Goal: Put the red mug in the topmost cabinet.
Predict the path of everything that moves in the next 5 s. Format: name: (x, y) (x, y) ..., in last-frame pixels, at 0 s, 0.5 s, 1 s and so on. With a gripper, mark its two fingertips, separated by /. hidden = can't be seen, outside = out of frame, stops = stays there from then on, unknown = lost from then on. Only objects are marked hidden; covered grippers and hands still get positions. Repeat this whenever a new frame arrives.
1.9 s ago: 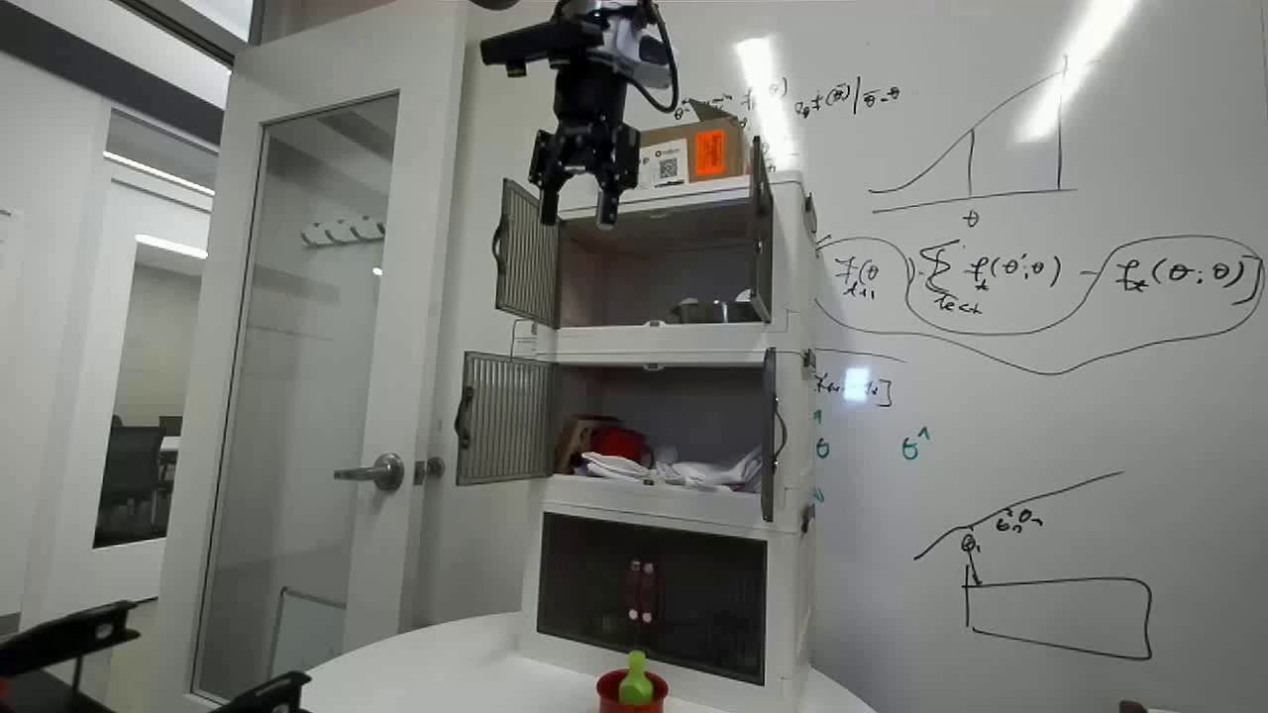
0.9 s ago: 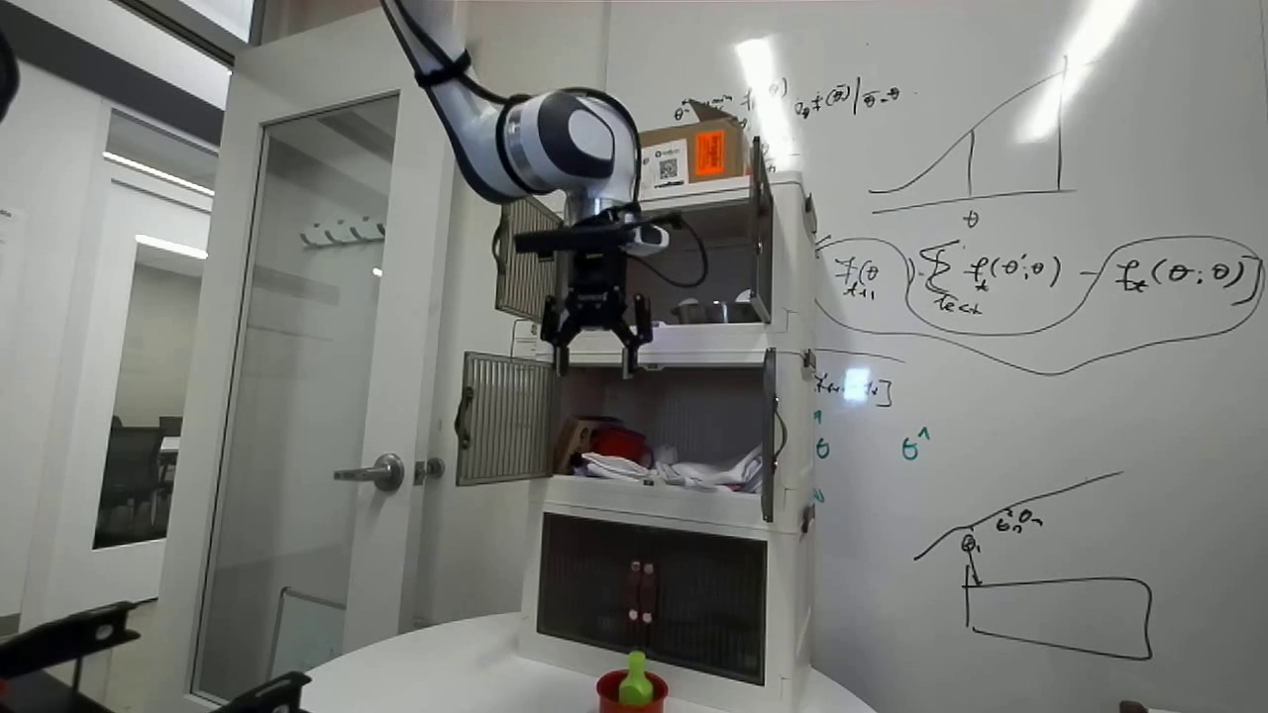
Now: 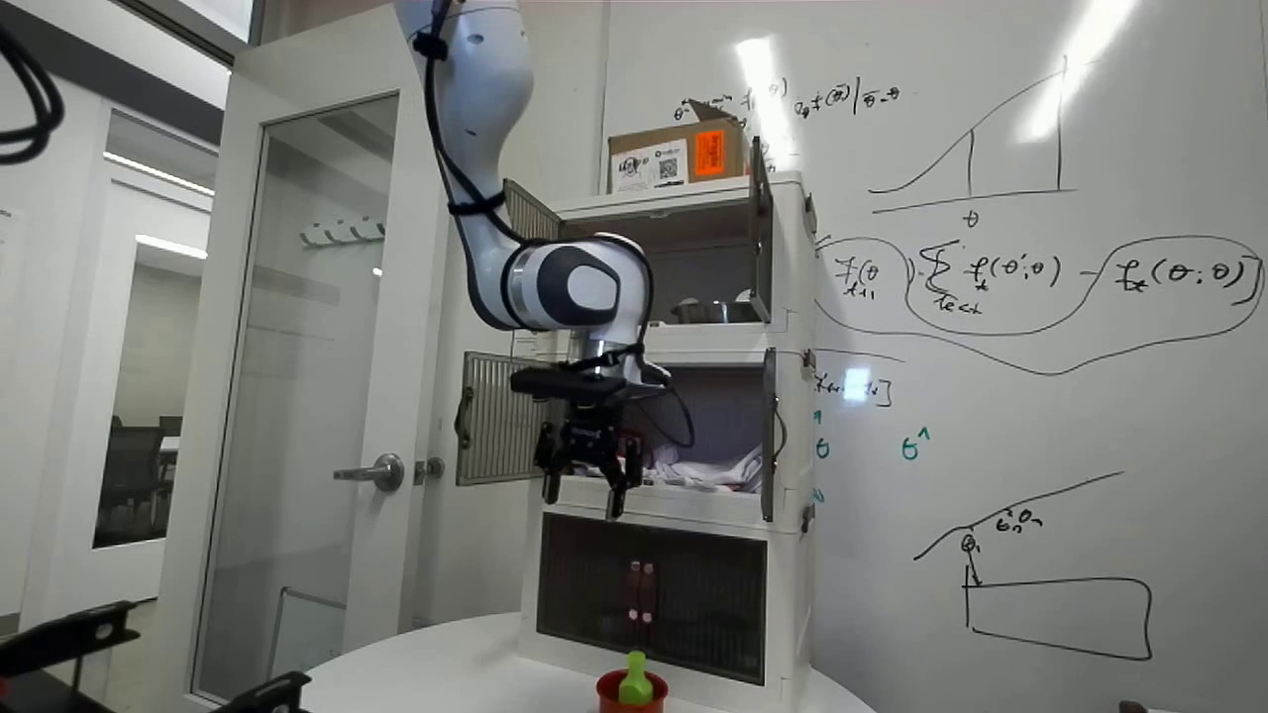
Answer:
red mug: (632, 703) (632, 703) (632, 703) (632, 703) (632, 704) (632, 705) (632, 705) (624, 705) (607, 703) (584, 648) (583, 582)
green plastic toy: (636, 683) (636, 683) (636, 683) (636, 683) (638, 683) (642, 683) (645, 682) (638, 681) (620, 681) (602, 612) (602, 547)
gripper: (612, 520)/(555, 505) (616, 524)/(559, 510) (547, 576)/(490, 561) (546, 634)/(482, 628) (591, 648)/(529, 648) (616, 668)/(555, 669) (622, 695)/(565, 695) outside outside (558, 671)/(555, 671) (557, 598)/(555, 598)

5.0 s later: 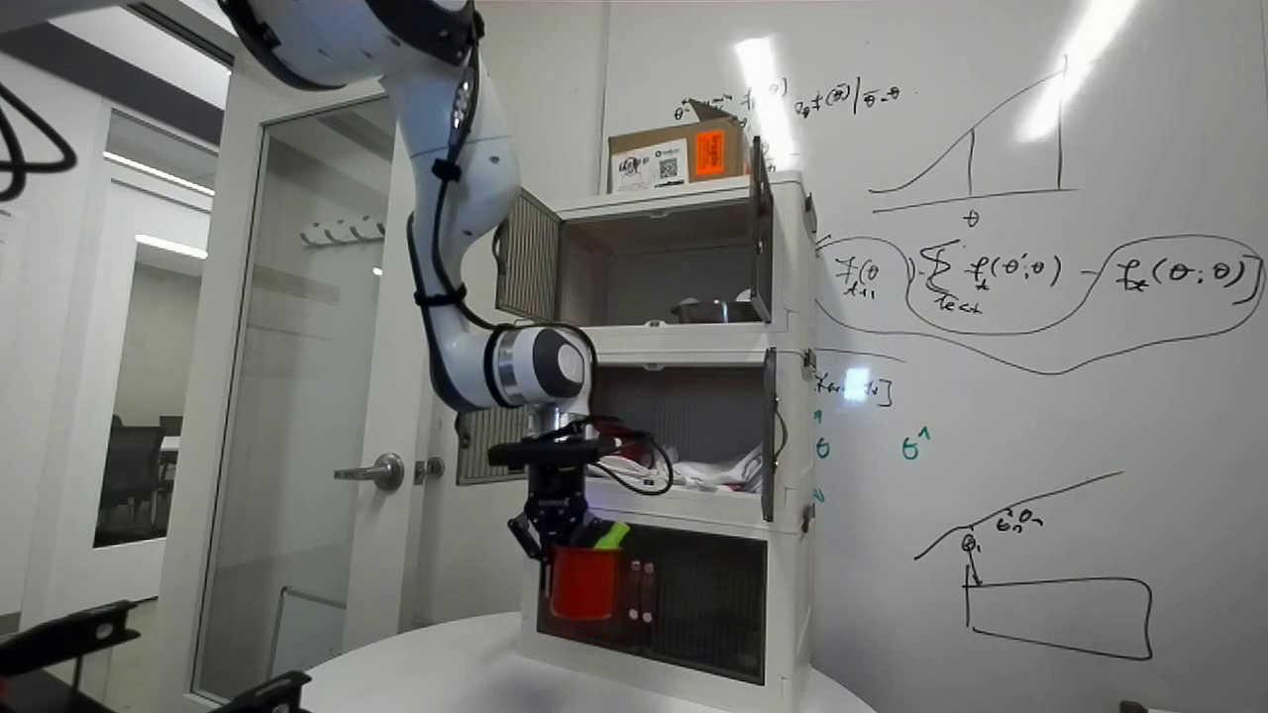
red mug: (583, 582) (579, 503) (578, 424) (578, 369) (584, 330) (610, 302) (618, 298) (618, 303) (621, 309) (624, 316) (626, 318)
green plastic toy: (602, 547) (597, 474) (587, 400) (581, 346) (585, 310) (610, 283) (621, 280) (622, 288) (625, 297) (627, 305) (632, 310)
gripper: (557, 598)/(555, 598) (558, 506)/(555, 506) (558, 423)/(556, 423) (563, 373)/(561, 372) (560, 333)/(559, 333) (598, 304)/(596, 303) (605, 295)/(603, 295) (600, 301)/(598, 300) (602, 314)/(600, 313) (606, 329)/(605, 328) (613, 334)/(599, 332)

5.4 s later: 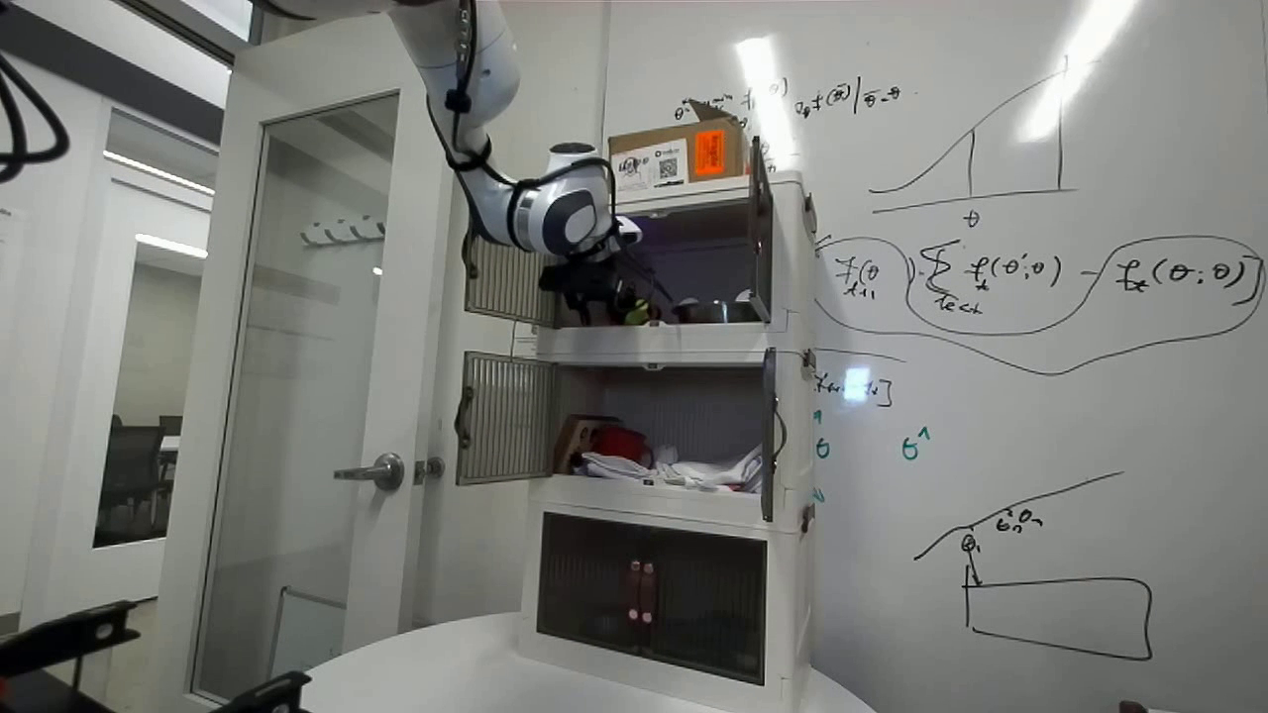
gripper: (624, 330)/(592, 327) (627, 327)/(590, 324) (618, 342)/(603, 344) (613, 340)/(609, 341) (607, 340)/(604, 341) (611, 339)/(600, 343) (631, 331)/(596, 342) (630, 328)/(587, 340) (629, 304)/(586, 314) (609, 291)/(565, 298) (632, 283)/(585, 288)

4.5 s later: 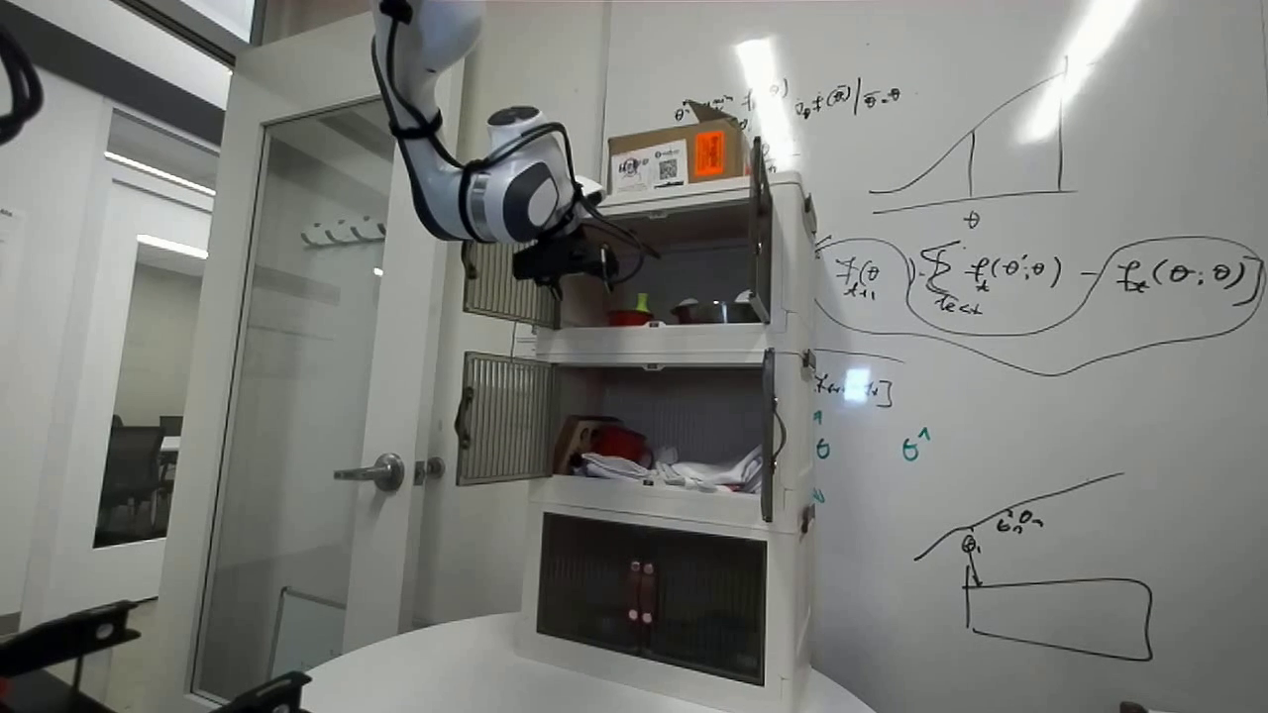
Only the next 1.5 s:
gripper: (608, 292)/(563, 298) (636, 283)/(589, 288) (640, 333)/(586, 338) (585, 426)/(522, 428)

